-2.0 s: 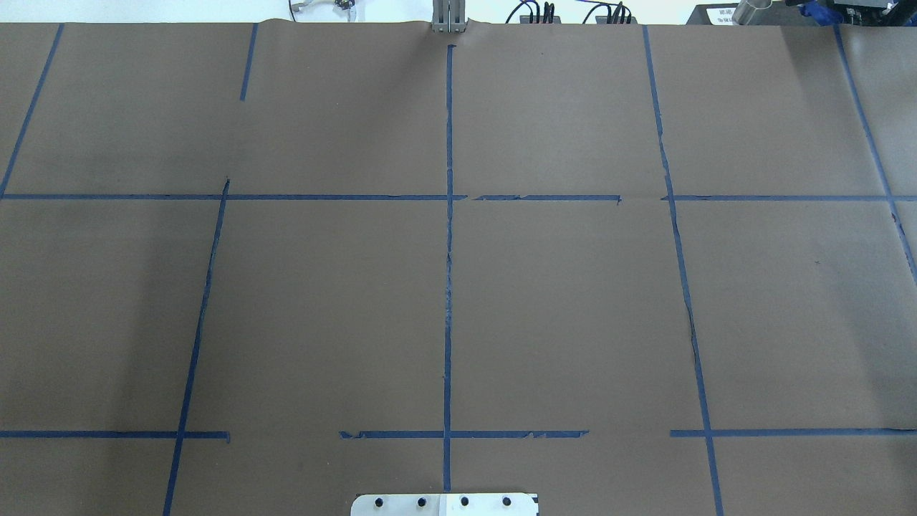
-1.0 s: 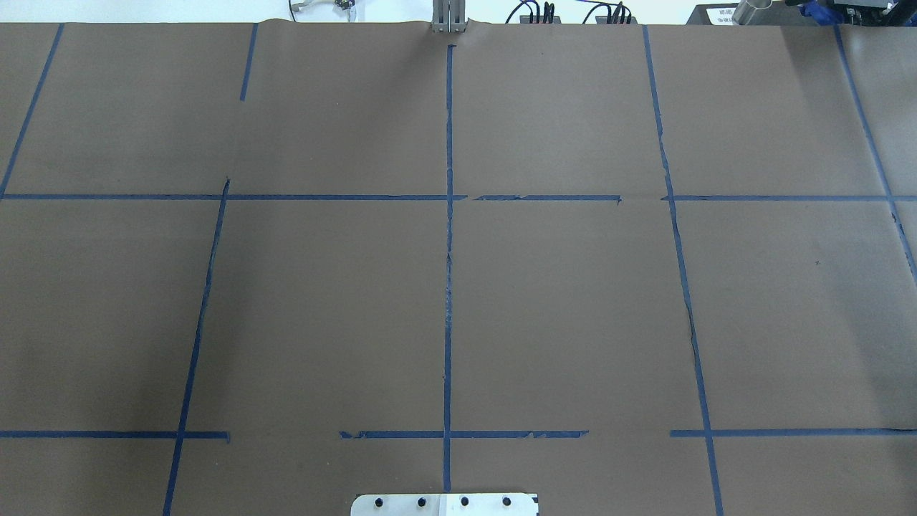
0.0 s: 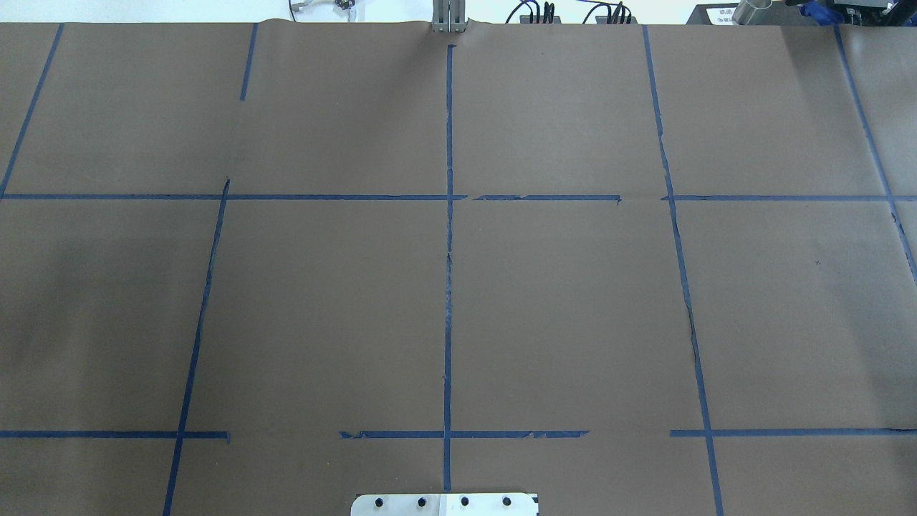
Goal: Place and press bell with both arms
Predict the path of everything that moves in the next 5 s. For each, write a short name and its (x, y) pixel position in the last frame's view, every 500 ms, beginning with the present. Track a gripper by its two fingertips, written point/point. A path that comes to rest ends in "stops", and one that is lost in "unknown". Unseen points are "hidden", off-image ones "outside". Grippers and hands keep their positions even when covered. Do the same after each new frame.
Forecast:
blue call bell: hidden hidden hidden hidden hidden hidden hidden (203, 249) (301, 235) (388, 208) (434, 185)
robot's left gripper: outside outside outside outside outside outside outside/(14, 287) (144, 263)/(180, 259) (285, 248)/(322, 240) (374, 219)/(409, 210) (423, 196)/(454, 186)

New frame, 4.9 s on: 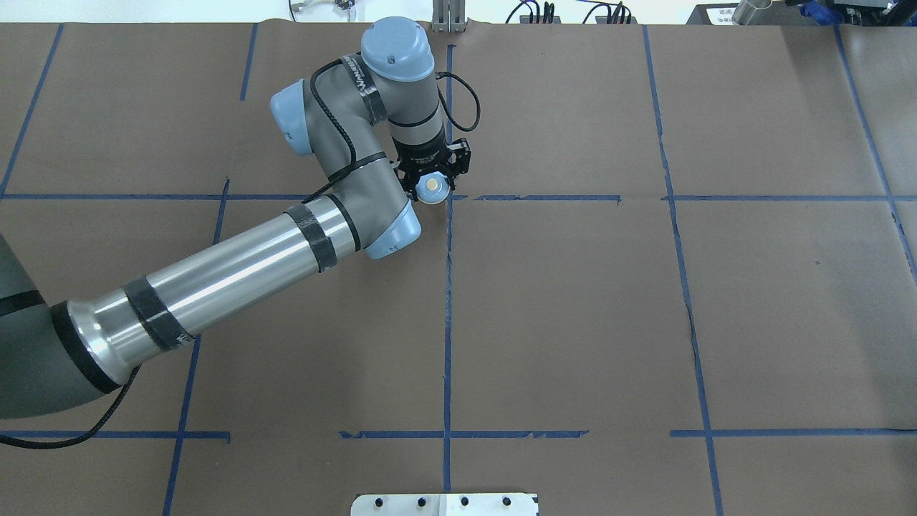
robot's left gripper: (418, 198)/(450, 188) (420, 195)/(466, 180) (408, 172)/(457, 156) (305, 156)/(358, 150) (124, 172)/(179, 180) outside outside outside stops
robot's right gripper: outside outside outside outside (744, 175)/(796, 172) (550, 164)/(604, 167) (444, 151)/(495, 154) (430, 154)/(436, 155) (431, 166)/(431, 166) (436, 176)/(436, 176) (423, 163)/(423, 163)

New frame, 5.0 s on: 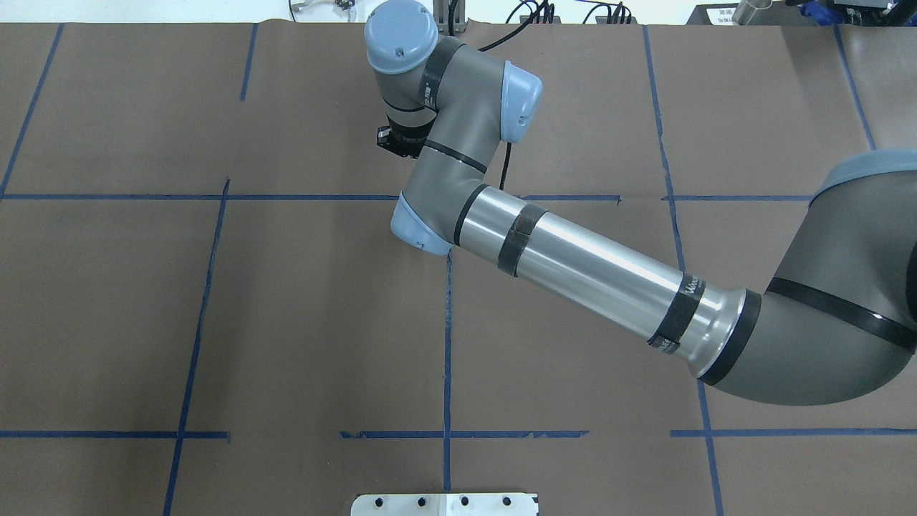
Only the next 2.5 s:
robot's right gripper: (422, 161)/(422, 161) (427, 129)/(442, 131) (544, 111)/(597, 105) (757, 149)/(807, 132) outside outside

